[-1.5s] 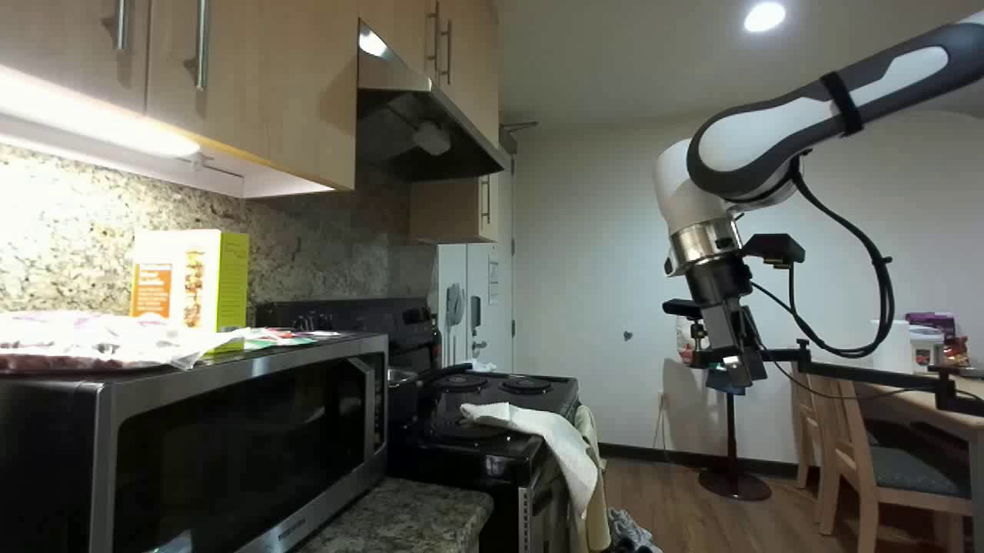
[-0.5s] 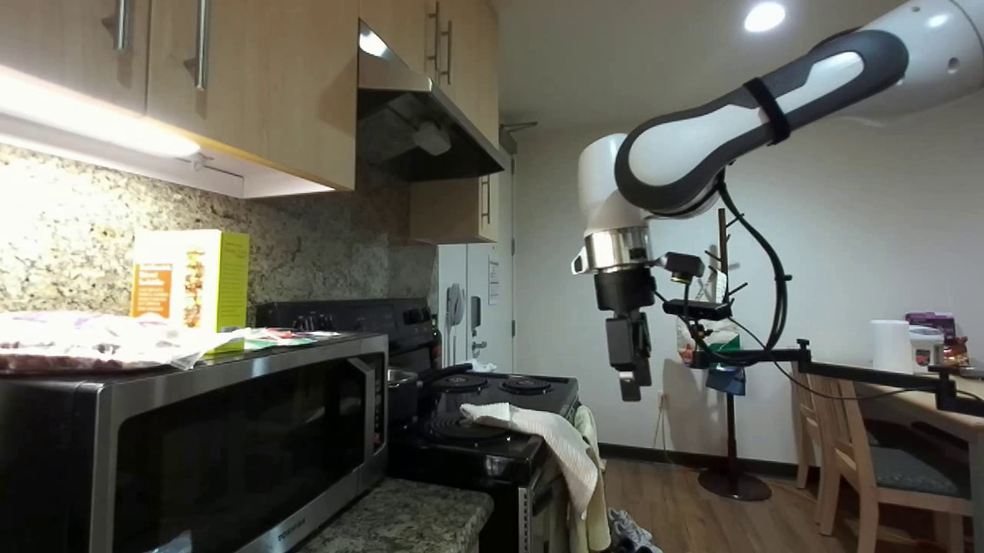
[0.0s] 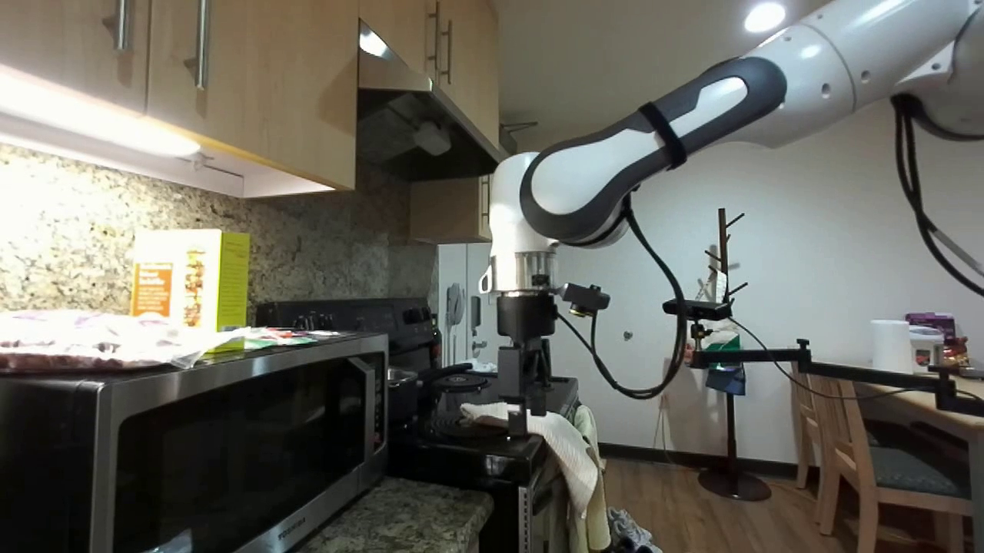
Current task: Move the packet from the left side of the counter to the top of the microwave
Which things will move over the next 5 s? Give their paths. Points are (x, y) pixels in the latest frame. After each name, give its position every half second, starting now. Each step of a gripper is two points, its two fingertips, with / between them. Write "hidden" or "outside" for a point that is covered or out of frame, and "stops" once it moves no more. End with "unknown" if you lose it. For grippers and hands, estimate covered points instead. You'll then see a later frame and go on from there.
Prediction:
gripper: (541, 415)/(521, 433) (518, 436)/(497, 457) (494, 432)/(472, 453) (375, 483)/(341, 509) (263, 522)/outside (197, 551)/outside outside outside outside outside outside

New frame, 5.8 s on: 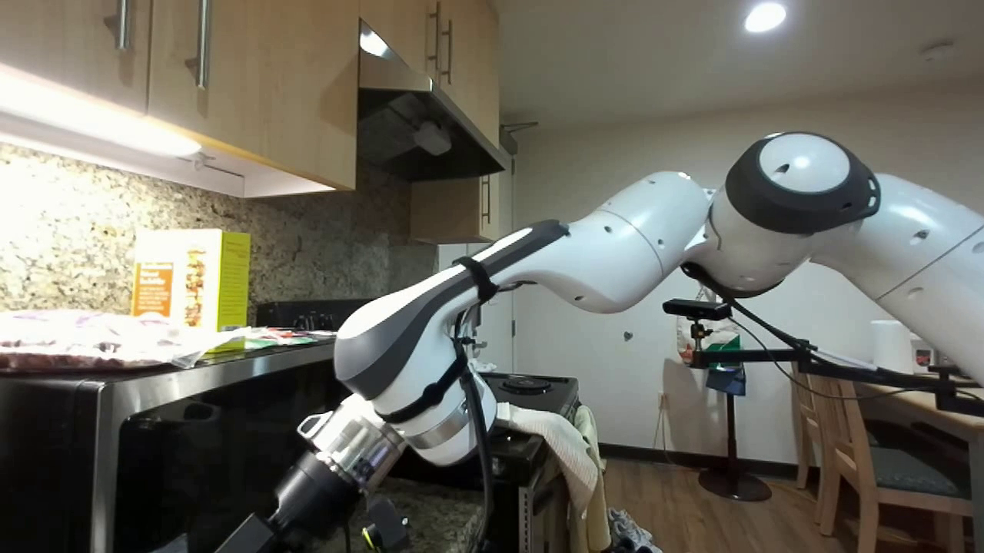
clear and purple trail mix packet: (157, 551) (157, 551) (157, 551) (157, 551) (157, 551) (161, 551) (165, 551) (175, 549) (238, 501) (263, 473) (281, 424)
gripper: outside outside outside outside outside outside outside outside (278, 445)/(276, 446) (281, 448)/(279, 449) (289, 373)/(288, 375)

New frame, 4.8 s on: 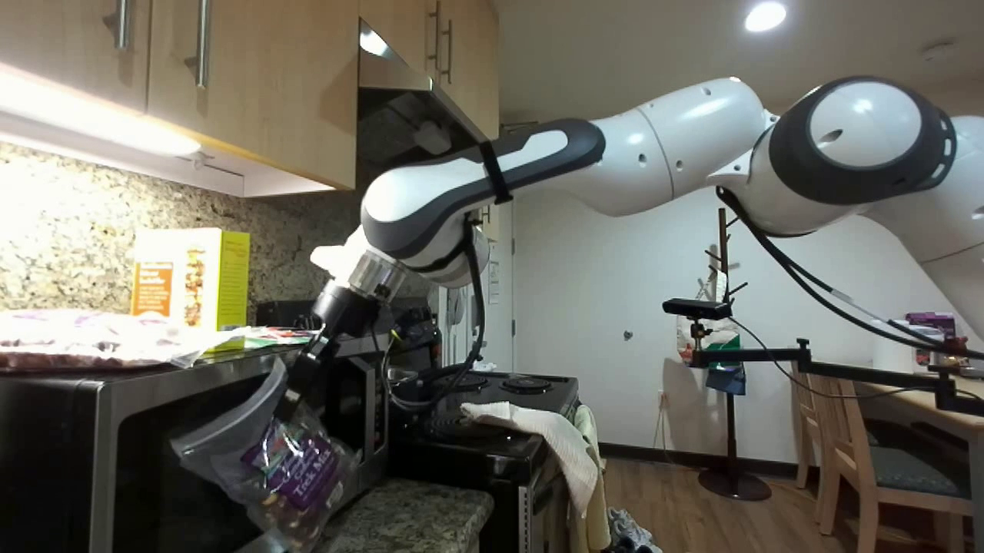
clear and purple trail mix packet: (272, 459) (294, 371) (283, 282) (289, 265) (296, 272) (301, 287) (302, 290) (301, 285) (300, 280) (323, 313) (326, 312)
yellow-green food box: (191, 289) (191, 289) (193, 287) (212, 312) (215, 321) stops
gripper: (284, 416)/(282, 418) (294, 329)/(293, 331) (294, 244)/(292, 245) (314, 216)/(312, 217) (316, 275)/(313, 276) (318, 276)/(311, 281) (321, 251)/(299, 265) (326, 236)/(297, 256) (336, 223)/(307, 242) (340, 194)/(310, 211) (337, 200)/(308, 217)

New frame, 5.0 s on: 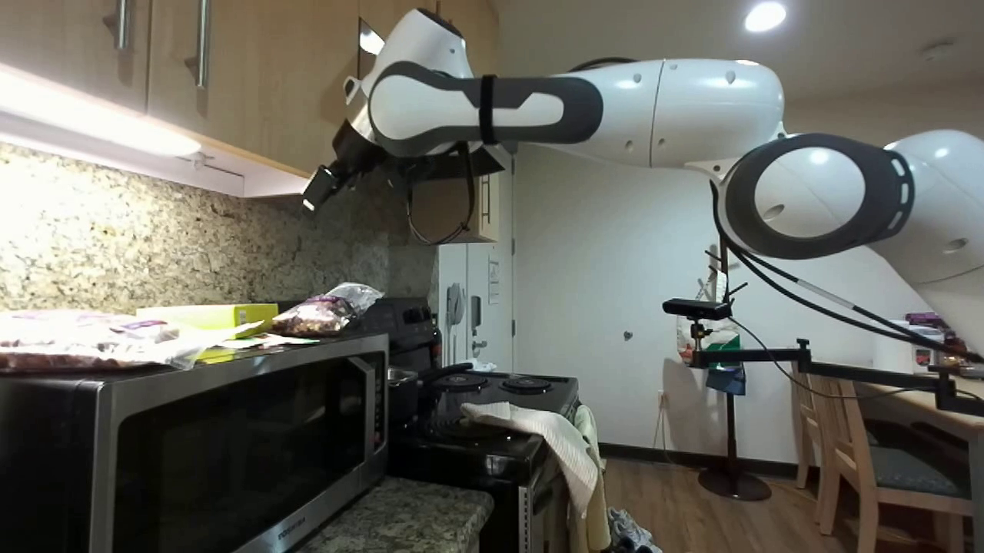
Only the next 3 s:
gripper: (337, 200)/(308, 217) (342, 199)/(313, 213) (363, 213)/(340, 228) (401, 212)/(383, 232) (408, 228)/(391, 247) (452, 270)/(436, 281) (498, 343)/(477, 355)

